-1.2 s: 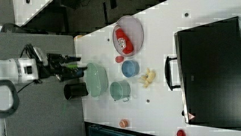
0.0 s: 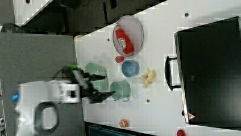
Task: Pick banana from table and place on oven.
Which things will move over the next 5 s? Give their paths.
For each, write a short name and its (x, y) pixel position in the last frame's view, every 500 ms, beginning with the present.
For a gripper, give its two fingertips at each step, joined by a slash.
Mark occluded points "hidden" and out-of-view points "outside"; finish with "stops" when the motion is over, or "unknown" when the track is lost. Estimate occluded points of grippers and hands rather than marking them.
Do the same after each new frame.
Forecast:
yellow plush peeled banana: (148, 78) (148, 78) (149, 78) (149, 78) (145, 77) (136, 74) (98, 75) (130, 69) (165, 64) (183, 68) (201, 73)
black two-finger gripper: (105, 77)/(116, 92) (131, 77)/(140, 90) (135, 77)/(143, 89) (139, 78)/(146, 88) (137, 78)/(144, 85) (129, 76)/(135, 82) (91, 78)/(99, 84) (120, 73)/(129, 80) (149, 68)/(159, 76) (143, 70)/(157, 81) (138, 72)/(155, 86)

